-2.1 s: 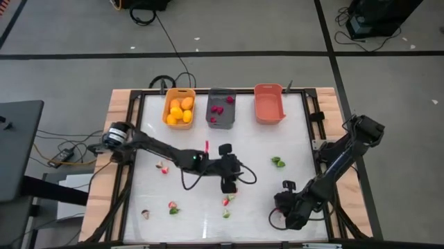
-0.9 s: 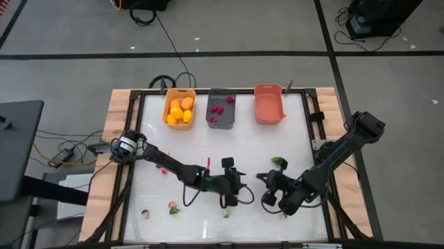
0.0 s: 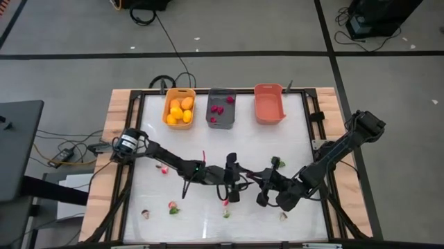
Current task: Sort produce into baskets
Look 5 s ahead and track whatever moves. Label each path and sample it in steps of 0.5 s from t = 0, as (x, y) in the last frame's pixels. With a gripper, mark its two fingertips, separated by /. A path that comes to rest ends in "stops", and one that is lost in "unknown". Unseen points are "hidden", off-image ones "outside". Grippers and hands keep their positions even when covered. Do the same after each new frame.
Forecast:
magenta radish: hidden (241, 166) (238, 147) hidden (223, 120) stops
robot's left gripper: (253, 171)/(254, 182) (252, 173)/(252, 176) (228, 119)/(230, 122) (221, 108)/(222, 110) (218, 107)/(222, 114) (216, 116)/(218, 124) (215, 157)/(213, 167) (208, 160)/(208, 170) stops
robot's right gripper: (249, 176)/(250, 174) (250, 178)/(251, 174) (258, 175)/(262, 168) (259, 175)/(263, 167) (255, 173)/(259, 166) (273, 162)/(278, 156) (268, 177)/(270, 169) (247, 179)/(248, 171) (241, 175)/(242, 167) (242, 177)/(243, 169) (252, 173)/(254, 166)

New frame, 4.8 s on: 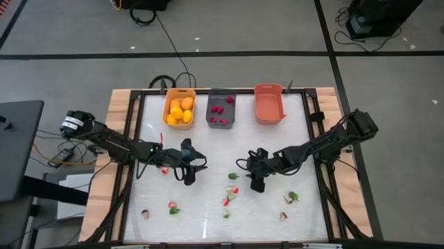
green brussels sprout: (233, 176) (233, 176) (233, 176) (233, 176) (230, 176) (228, 175) (225, 172) (222, 171) hidden hidden hidden
robot's left gripper: (206, 158)/(207, 167) (206, 158)/(207, 167) (207, 159)/(208, 168) (211, 163)/(212, 172) (214, 164)/(215, 173) (214, 164)/(215, 173) (218, 166)/(219, 175) (226, 167)/(227, 175) (224, 165)/(225, 167) (219, 124)/(220, 127) (220, 107)/(222, 111)
robot's right gripper: (247, 176)/(248, 169) (263, 169)/(265, 162) (262, 181)/(263, 173) (241, 191)/(240, 183) (234, 181)/(235, 173) (231, 176)/(232, 171) (230, 172)/(230, 172) (227, 171)/(227, 171) (228, 177)/(228, 175) (236, 177)/(236, 175) (242, 175)/(242, 173)

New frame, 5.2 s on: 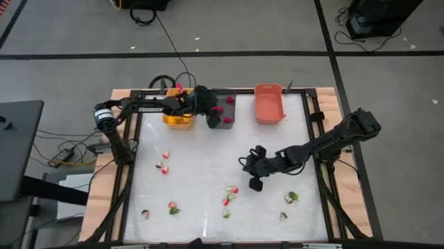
robot's left gripper: (217, 105)/(221, 112) (217, 112)/(220, 120) (221, 145)/(222, 154) (212, 158)/(213, 166) (213, 160)/(215, 168) (226, 165)/(227, 175) (235, 166)/(236, 176) (235, 167)/(236, 175) (236, 170)/(235, 180) (236, 171)/(236, 181) (236, 167)/(237, 173)
robot's right gripper: (243, 170)/(244, 169) (264, 161)/(264, 161) (277, 163)/(280, 157) (280, 168)/(283, 162) (267, 169)/(268, 169) (240, 173)/(240, 172) stops

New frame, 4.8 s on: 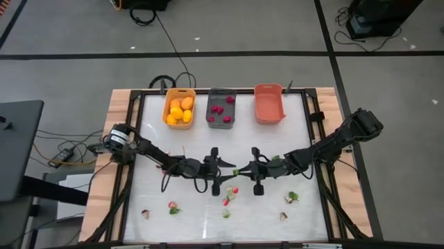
green brussels sprout: (237, 172) (236, 169) hidden hidden hidden hidden (218, 116) stops
green brussels sprout: (276, 159) (276, 159) hidden hidden hidden hidden hidden hidden (250, 168) (246, 154) (246, 153)
robot's left gripper: (236, 166)/(237, 175) (236, 166)/(237, 169) (237, 133)/(238, 135) (228, 116)/(229, 119) (221, 105)/(225, 111) (216, 112)/(219, 120) (214, 131)/(216, 140) (208, 157)/(211, 167) (230, 164)/(231, 175) (238, 154)/(239, 165) (244, 149)/(247, 162)
robot's right gripper: (237, 174)/(237, 173) (237, 173)/(238, 169) (249, 161)/(252, 154) (261, 159)/(264, 152) (266, 158)/(269, 151) (273, 162)/(275, 154) (277, 163)/(279, 157) (269, 161)/(269, 160) (249, 171)/(249, 169) (243, 156)/(243, 154) (243, 155)/(243, 153)

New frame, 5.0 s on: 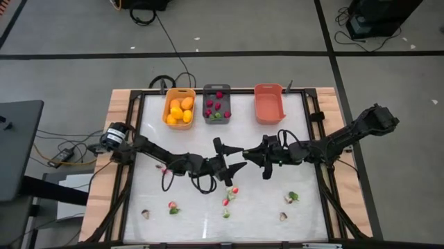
green brussels sprout: (246, 153) (246, 154) (240, 138) (234, 122) hidden hidden hidden (219, 110) stops
green brussels sprout: (293, 196) (293, 196) (293, 196) (293, 196) (293, 196) (293, 196) (293, 196) (293, 196) hidden hidden (265, 184)
brown-capped mushroom: (288, 200) (288, 200) (288, 200) (288, 200) (288, 200) (288, 200) (288, 200) (288, 200) (286, 201) (274, 206) (268, 206)
robot's left gripper: (244, 149)/(247, 162) (245, 147)/(249, 160) (244, 145)/(247, 154) (233, 119)/(238, 127) (217, 103)/(222, 110) (214, 103)/(221, 113) (233, 133)/(234, 145) (231, 167)/(229, 178) stops
robot's right gripper: (243, 155)/(243, 153) (242, 156)/(242, 153) (243, 153)/(243, 148) (249, 147)/(251, 141) (251, 157)/(252, 151) (252, 162)/(253, 156) (269, 186)/(270, 181) (284, 195)/(286, 191) (292, 197)/(295, 194) (293, 198)/(296, 195) (274, 188)/(274, 187)

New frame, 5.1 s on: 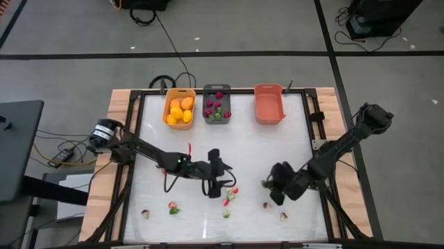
green brussels sprout: (265, 184) (246, 176) (242, 173) (240, 169) hidden hidden hidden (215, 109) stops
robot's left gripper: (232, 169)/(233, 180) (242, 170)/(241, 182) (244, 166)/(243, 178) (243, 168)/(243, 175) (238, 151)/(239, 158) (223, 116)/(226, 121) (214, 107)/(217, 113) (213, 102)/(219, 111) (197, 142)/(199, 152) (186, 176)/(185, 186) (162, 200)/(163, 208)
robot's right gripper: (266, 185)/(266, 185) (247, 176)/(247, 176) (243, 174)/(243, 173) (242, 174)/(242, 172) (243, 164)/(244, 160) (248, 163)/(249, 160) (249, 164)/(250, 160) (246, 163)/(247, 159) (226, 179)/(226, 174) (202, 191)/(201, 183) (187, 211)/(184, 203)

